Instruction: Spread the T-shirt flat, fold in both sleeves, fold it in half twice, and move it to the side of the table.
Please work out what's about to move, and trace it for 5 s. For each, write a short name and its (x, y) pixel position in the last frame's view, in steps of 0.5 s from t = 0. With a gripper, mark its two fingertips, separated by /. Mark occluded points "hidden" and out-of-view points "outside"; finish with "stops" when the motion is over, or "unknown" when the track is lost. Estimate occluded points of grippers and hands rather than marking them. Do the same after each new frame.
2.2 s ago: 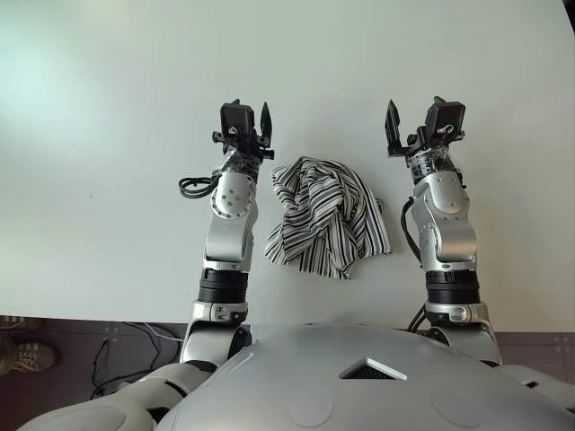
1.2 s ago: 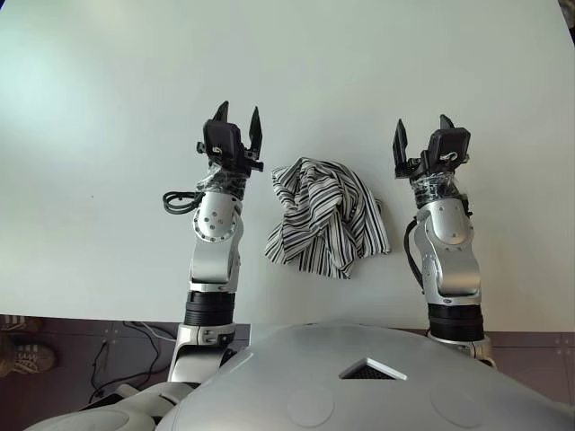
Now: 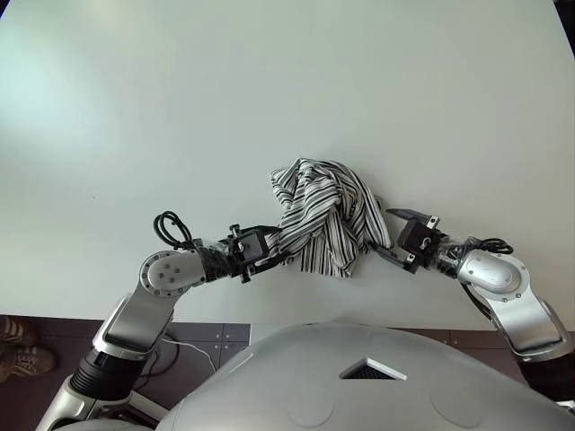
black and white striped T-shirt: (329, 215) (337, 184) (337, 186) (337, 186) (337, 186) (340, 189) (347, 193) (351, 195) (348, 192) (347, 190) (346, 188)
left gripper: (281, 229)/(291, 253) (252, 188)/(261, 214) (251, 196)/(259, 221) (265, 189)/(273, 217) (279, 183)/(287, 213) (290, 193)/(296, 221) (293, 209)/(296, 234) (292, 214)/(293, 240) (299, 213)/(299, 238) (302, 207)/(303, 231) (306, 201)/(307, 225)
right gripper: (368, 243)/(385, 210) (408, 177)/(435, 145) (372, 223)/(389, 185) (374, 216)/(386, 191) (376, 208)/(382, 196) (394, 207)/(396, 199) (417, 209)/(418, 201) (419, 206)/(421, 199) (403, 196)/(406, 190) (397, 189)/(400, 183) (392, 183)/(395, 176)

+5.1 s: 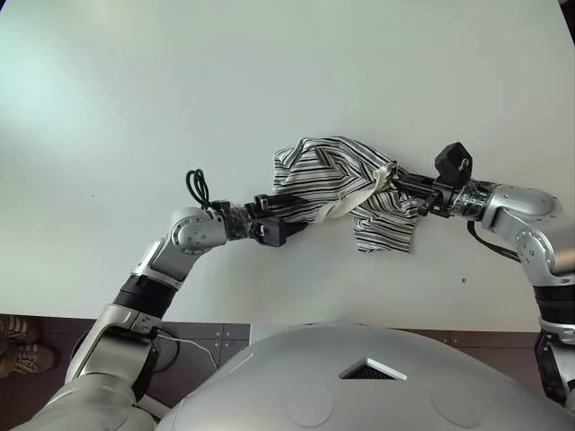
black and white striped T-shirt: (346, 188) (344, 185) (342, 182) (341, 181) (340, 181) (339, 181) (338, 181) (340, 178) (358, 167) (362, 132) (346, 64)
left gripper: (306, 199)/(308, 224) (300, 184)/(302, 208) (295, 168)/(295, 193) (289, 158)/(289, 179) (285, 156)/(285, 169) (280, 154)/(281, 159) (277, 165)/(277, 173) (274, 168)/(272, 179) (268, 140)/(265, 151) (265, 85)/(265, 95) (266, 29)/(270, 37)
right gripper: (391, 181)/(394, 175) (389, 191)/(392, 185) (388, 201)/(391, 195) (387, 206)/(389, 201) (385, 205)/(388, 201) (384, 205)/(386, 200) (384, 208)/(387, 203) (394, 200)/(397, 194) (440, 147)/(446, 139) (462, 71)/(468, 64) (452, 3)/(456, 0)

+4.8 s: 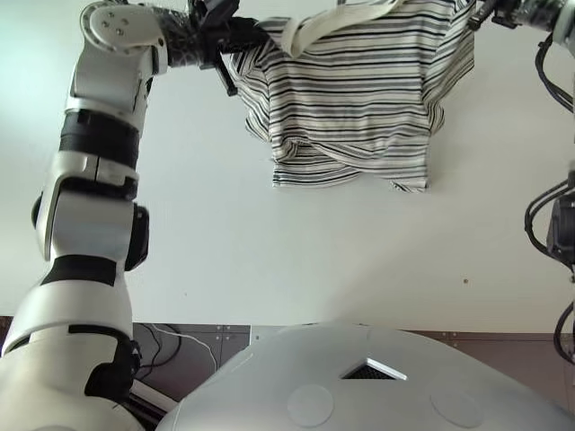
black and white striped T-shirt: (352, 90) (336, 26) (343, 75) (340, 167) (345, 105) (325, 27) (327, 13) (340, 68) (334, 192) (336, 203) (339, 217)
left gripper: (266, 29)/(270, 37) outside outside (267, 167)/(265, 177) (257, 53)/(260, 62) outside outside (254, 48)/(252, 55) (284, 247)/(278, 257) (282, 260)/(275, 274) (259, 235)/(257, 254)
right gripper: (452, 3)/(456, 0) outside outside (446, 187)/(449, 179) (458, 46)/(467, 38) outside outside outside (431, 250)/(431, 242) (436, 253)/(438, 239) (451, 205)/(454, 184)

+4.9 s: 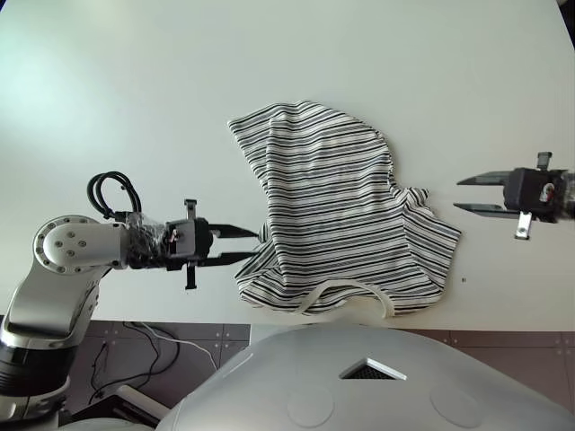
black and white striped T-shirt: (339, 216) (340, 217) (339, 219) (332, 221) (325, 224) (327, 223) (330, 221) (331, 220) (327, 219) (315, 223) (319, 219)
left gripper: (260, 235)/(258, 254) (256, 236)/(254, 252) (262, 229)/(262, 244) (283, 210)/(284, 224) (305, 190)/(307, 205) (302, 197)/(303, 211) (299, 203)/(299, 218) (295, 202)/(294, 217) (282, 172)/(284, 187) (259, 155)/(262, 170) (274, 147)/(278, 162)
right gripper: (453, 204)/(456, 183) (443, 208)/(446, 188) (426, 195)/(430, 176) (399, 157)/(405, 139) (373, 119)/(380, 102) (387, 119)/(392, 107) (400, 120)/(404, 113) (410, 131)/(413, 125) (403, 178)/(407, 166) (395, 234)/(398, 215) (399, 215)/(402, 196)

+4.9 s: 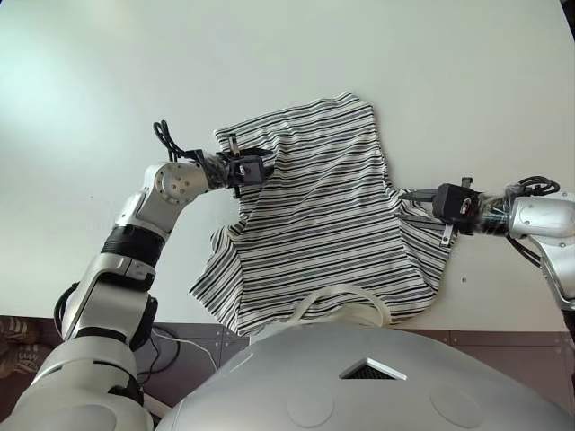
black and white striped T-shirt: (318, 223) (324, 205) (329, 206) (334, 206) (343, 198) (350, 192) stops
left gripper: (272, 152)/(276, 167) (281, 127)/(285, 142) (259, 159)/(264, 174) (244, 180)/(250, 195) (254, 161)/(261, 176) (227, 179)/(236, 189) (216, 225)/(229, 231) (228, 236)/(236, 240) (222, 223)/(225, 226) (246, 209)/(249, 214) (280, 217)/(283, 222)
right gripper: (397, 216)/(400, 197) (405, 208)/(409, 191) (412, 193)/(419, 176) (416, 174)/(426, 157) (413, 139)/(423, 123) (470, 110)/(487, 97) (541, 97)/(557, 85) (557, 89)/(573, 78) (552, 84)/(573, 71) (542, 85)/(567, 72) (528, 81)/(553, 67)

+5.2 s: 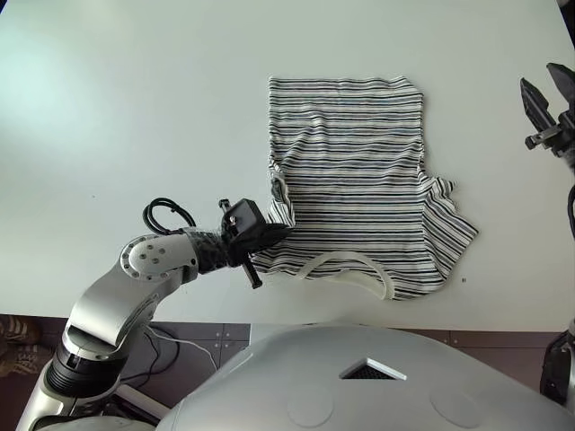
left gripper: (289, 226)/(292, 231) (284, 208)/(290, 219) (257, 169)/(268, 181) (274, 192)/(281, 206) (271, 184)/(281, 197) (272, 181)/(282, 193) (274, 181)/(284, 194) (274, 181)/(284, 194) (264, 191)/(274, 205) (243, 235)/(247, 252) (265, 258)/(261, 279)
right gripper: (522, 77)/(547, 63) (515, 77)/(540, 63) (518, 119)/(541, 106) (494, 191)/(509, 181) (476, 223)/(483, 218) (471, 231)/(475, 228) (464, 223)/(469, 220) (419, 221)/(424, 216) (411, 237)/(416, 230) (464, 231)/(474, 222) (482, 233)/(498, 217)

